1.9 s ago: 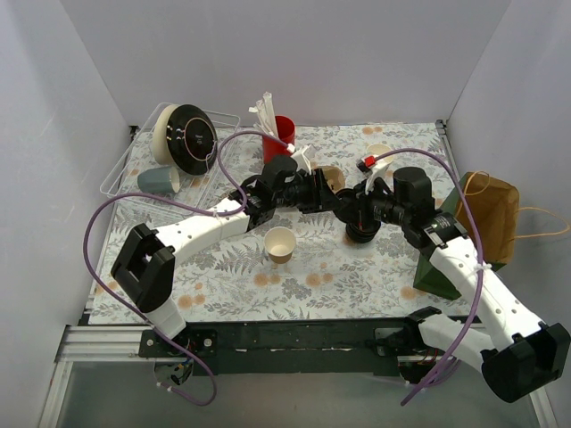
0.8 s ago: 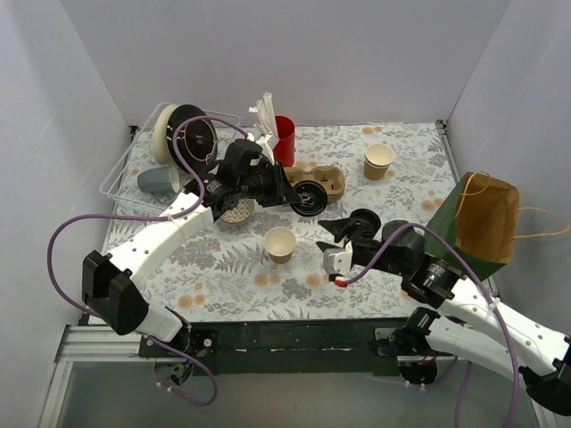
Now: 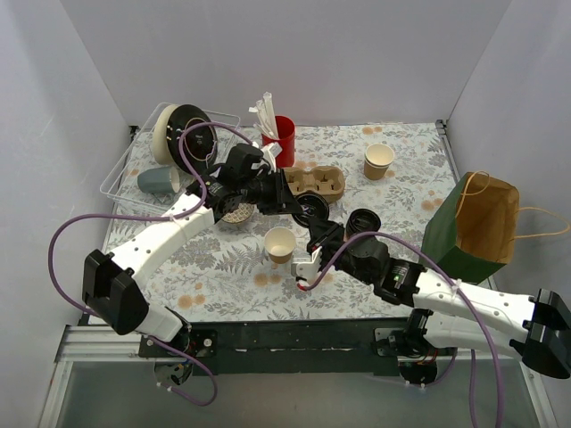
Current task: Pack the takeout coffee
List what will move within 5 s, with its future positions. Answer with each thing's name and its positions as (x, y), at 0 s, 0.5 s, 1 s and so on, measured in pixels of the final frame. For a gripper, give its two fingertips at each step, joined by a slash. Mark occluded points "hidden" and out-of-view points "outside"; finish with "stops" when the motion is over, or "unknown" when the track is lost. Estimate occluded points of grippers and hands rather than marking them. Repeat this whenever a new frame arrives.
black plastic lid: (310, 209) (292, 227) (282, 238) (281, 238) (277, 237) (274, 233) (274, 235) (273, 235) (273, 238) (277, 245) (277, 246)
robot's left gripper: (298, 211)/(301, 210) (279, 173)/(299, 169) (226, 199)/(242, 194) (244, 220)/(254, 224) (249, 222)/(258, 226) (247, 234)/(258, 232) (251, 244)/(262, 239) (257, 243)/(268, 239) (251, 224)/(268, 226) (268, 231)/(270, 243) (269, 239)/(269, 244)
robot's right gripper: (309, 221)/(309, 218) (298, 231)/(298, 231) (281, 236)/(281, 236) (281, 235)/(281, 235) (277, 231)/(277, 231) (274, 224)/(274, 224) (273, 226)/(273, 226) (272, 226)/(272, 226) (269, 227)/(269, 227) (275, 238)/(275, 238) (275, 237)/(275, 238)

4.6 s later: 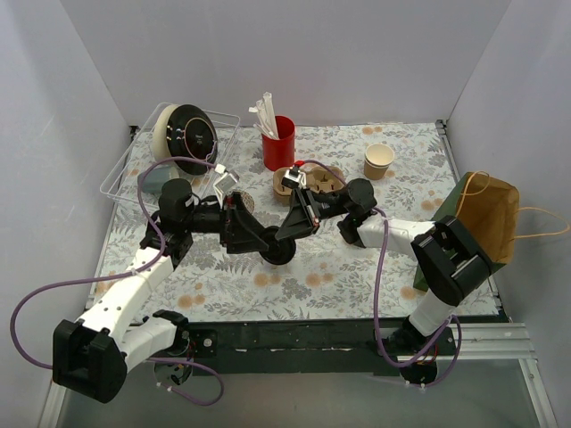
black plastic lid: (277, 245) (277, 246) (277, 244) (277, 238) (277, 233) (278, 235) (279, 237) (279, 238) (280, 234) (285, 232) (285, 237)
robot's left gripper: (269, 234)/(268, 246) (270, 240)/(269, 243) (268, 240)/(270, 240) (266, 234)/(270, 232) (269, 231)/(273, 228) (273, 235)/(277, 232) (272, 237)/(277, 234) (270, 238)/(276, 235) (272, 232)/(277, 229) (279, 233)/(283, 230) (280, 237)/(285, 234)
robot's right gripper: (275, 237)/(275, 237) (276, 235)/(275, 238) (291, 212)/(289, 215) (295, 206)/(301, 202) (295, 230)/(303, 225) (296, 235)/(305, 231) (292, 238)/(301, 234) (289, 239)/(298, 235) (290, 239)/(299, 235) (291, 236)/(301, 232) (292, 234)/(302, 230)

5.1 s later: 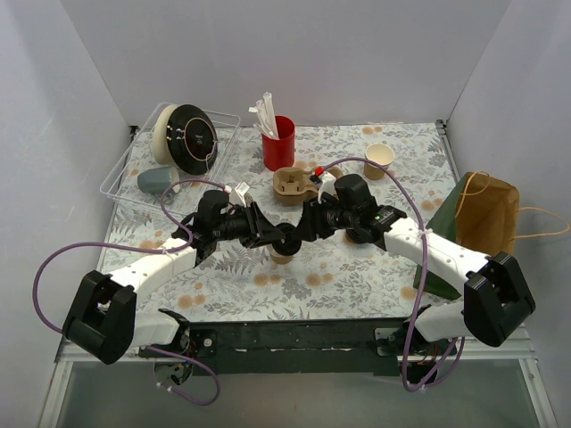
robot's left gripper: (280, 239)/(284, 236) (278, 239)/(283, 236) (271, 240)/(282, 235) (262, 231)/(279, 224) (259, 229)/(271, 225) (257, 238)/(267, 235) (258, 241)/(268, 237) (256, 242)/(269, 238) (260, 239)/(272, 235) stops
robot's right gripper: (292, 234)/(302, 230) (292, 237)/(301, 233) (291, 240)/(300, 236) (291, 242)/(299, 239) (291, 240)/(299, 237) (282, 234)/(288, 231) (278, 239)/(283, 236) (277, 238)/(280, 236) (277, 237)/(281, 236) (279, 237)/(288, 233) (289, 232)/(303, 227)

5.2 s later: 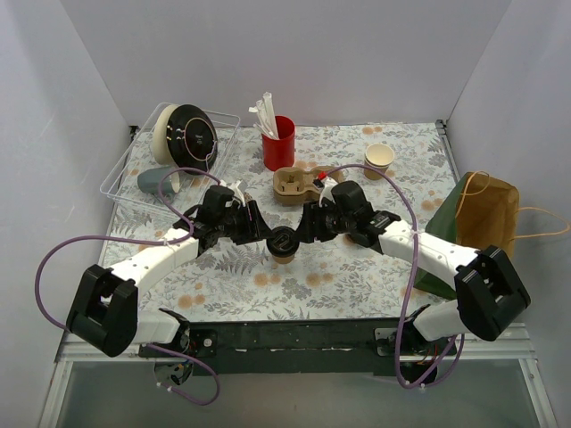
robot's left gripper: (262, 238)/(273, 235) (264, 238)/(274, 235) (266, 239)/(275, 236) (267, 238)/(275, 236) (268, 238)/(276, 235) (270, 235)/(279, 233) (264, 232)/(284, 227) (259, 241)/(278, 235) (262, 246)/(279, 241) stops

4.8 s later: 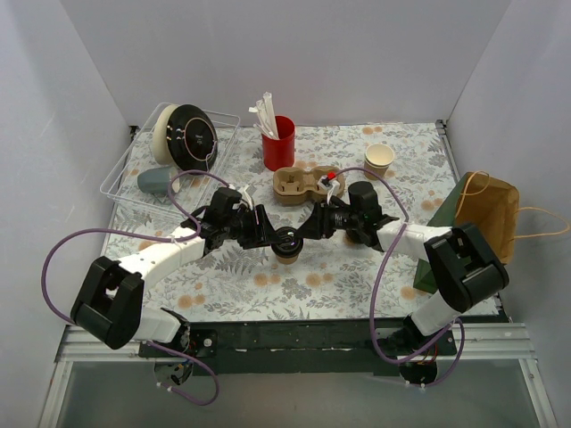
robot's left gripper: (269, 243)/(280, 240) (271, 243)/(281, 240) (270, 238)/(283, 235) (271, 223)/(289, 219) (270, 227)/(288, 223) (270, 238)/(287, 234) (273, 237)/(291, 232) (275, 234)/(292, 231) (270, 241)/(287, 235) stops
robot's right gripper: (295, 235)/(299, 233) (296, 234)/(299, 233) (301, 236)/(308, 235) (308, 241)/(318, 241) (304, 228)/(314, 227) (307, 239)/(317, 240) (305, 237)/(315, 239) (305, 237)/(315, 239) (300, 245)/(310, 247) (290, 250)/(301, 253) (291, 247)/(301, 251)

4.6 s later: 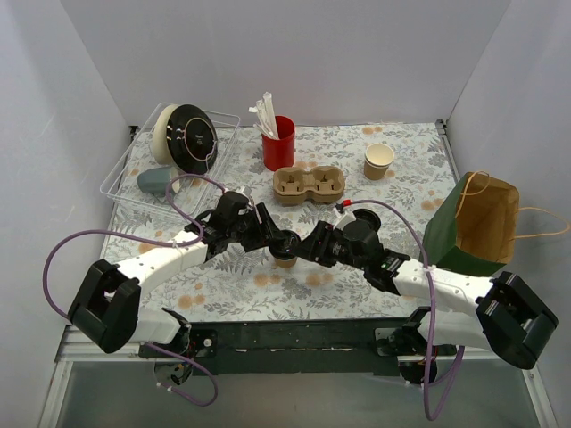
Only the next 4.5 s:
robot's right gripper: (290, 249)/(301, 252) (291, 248)/(300, 252) (291, 250)/(296, 253) (295, 248)/(297, 249) (304, 234)/(310, 236) (304, 229)/(316, 232) (295, 246)/(306, 250) (294, 245)/(305, 251) (299, 242)/(301, 243) (300, 239)/(302, 241)

